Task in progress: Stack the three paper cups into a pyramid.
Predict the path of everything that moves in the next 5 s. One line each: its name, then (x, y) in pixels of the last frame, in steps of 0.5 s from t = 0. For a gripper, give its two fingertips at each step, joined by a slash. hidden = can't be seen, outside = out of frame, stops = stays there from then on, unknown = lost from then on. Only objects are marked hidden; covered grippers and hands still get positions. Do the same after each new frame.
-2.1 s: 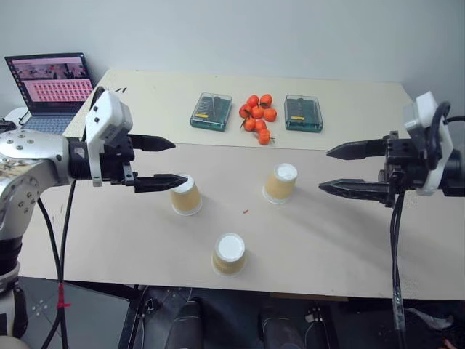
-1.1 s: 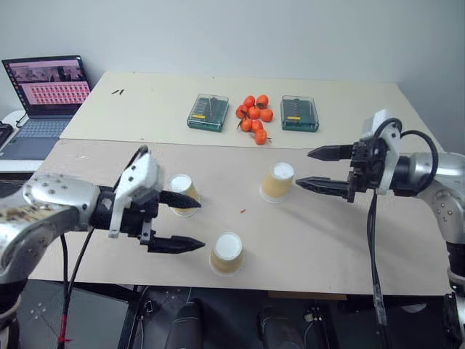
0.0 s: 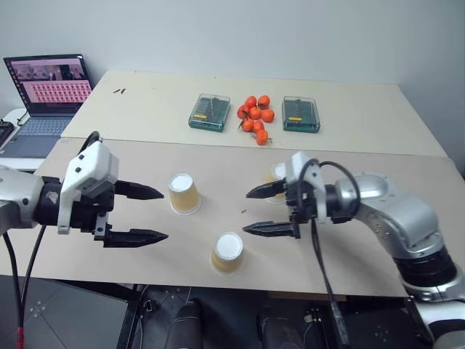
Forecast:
tan paper cup: (227, 254) (227, 254) (227, 254) (227, 254) (227, 254) (226, 253) (225, 252) (225, 252) (225, 252) (226, 246) (234, 218)
left gripper: (164, 196)/(169, 236) (171, 198)/(174, 240) (177, 191)/(176, 231) (177, 189)/(175, 229) (178, 191)/(177, 229) (181, 189)/(180, 227) (181, 186)/(181, 224) (180, 185)/(179, 223) (178, 185)/(177, 224) (178, 185)/(177, 224) (182, 186)/(182, 225)
right gripper: (246, 196)/(243, 229) (241, 222)/(243, 262) (232, 225)/(231, 262) (227, 221)/(224, 256) (229, 220)/(226, 256) (228, 223)/(226, 261) (225, 225)/(223, 263) (222, 226)/(219, 262) (222, 229)/(218, 263) (225, 225)/(221, 255) (234, 198)/(228, 225)

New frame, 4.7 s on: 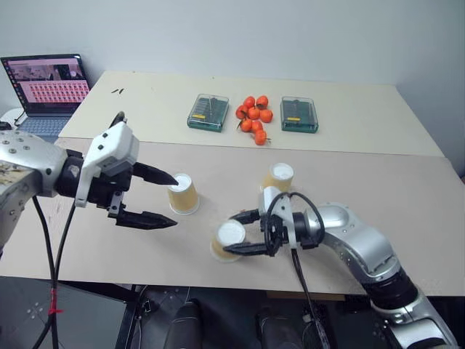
tan paper cup: (229, 241) (238, 203) (243, 196) (245, 193) stops
left gripper: (179, 184)/(178, 223) (184, 187)/(185, 225) (184, 189)/(188, 227) (186, 190)/(191, 227) (188, 189)/(194, 226) (189, 188)/(194, 225) (187, 183)/(193, 220) (183, 172)/(192, 209) (177, 169)/(188, 207) (177, 169)/(188, 206) (178, 164)/(190, 201)
right gripper: (227, 220)/(223, 249) (238, 183)/(231, 209) (245, 175)/(237, 202) (250, 171)/(242, 197) (260, 156)/(249, 183) (302, 160)/(288, 183) (314, 165)/(300, 184) (297, 161)/(284, 181) (288, 159)/(278, 176) (287, 159)/(278, 176) (284, 169)/(277, 188)

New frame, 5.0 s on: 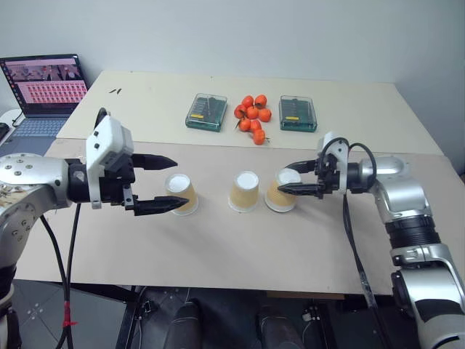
tan paper cup: (283, 190) (272, 196) (273, 197) (272, 198) (275, 198) (278, 198) stops
tan paper cup: (184, 194) (184, 194) (184, 194) (184, 194) (184, 194) (186, 193) (188, 191) (199, 148) (245, 128) (271, 154) (272, 169)
left gripper: (178, 164)/(190, 201) (179, 163)/(191, 199) (179, 163)/(191, 199) (135, 181)/(155, 207) (149, 182)/(174, 203) (166, 177)/(193, 194) (179, 168)/(201, 181) (195, 117)/(216, 132) (251, 94)/(269, 115) (284, 122)/(297, 145) (285, 139)/(296, 161)
right gripper: (284, 169)/(277, 188) (272, 174)/(266, 195) (272, 158)/(264, 184) (298, 132)/(295, 165) (304, 135)/(306, 169) (314, 138)/(318, 173) (324, 138)/(325, 173) (330, 141)/(326, 175) (334, 154)/(324, 188) (341, 162)/(326, 195) (351, 162)/(333, 194)

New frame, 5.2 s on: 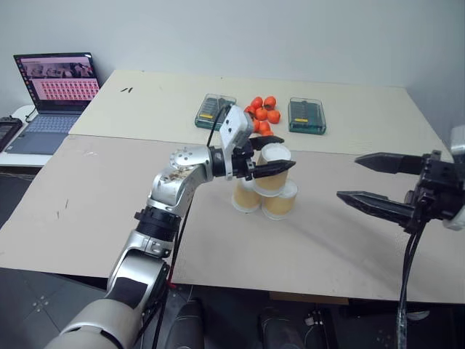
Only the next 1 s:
left gripper: (284, 140)/(296, 163) (281, 121)/(299, 147) (201, 131)/(221, 152)
right gripper: (355, 161)/(336, 193) (357, 159)/(339, 193) (354, 171)/(337, 201)

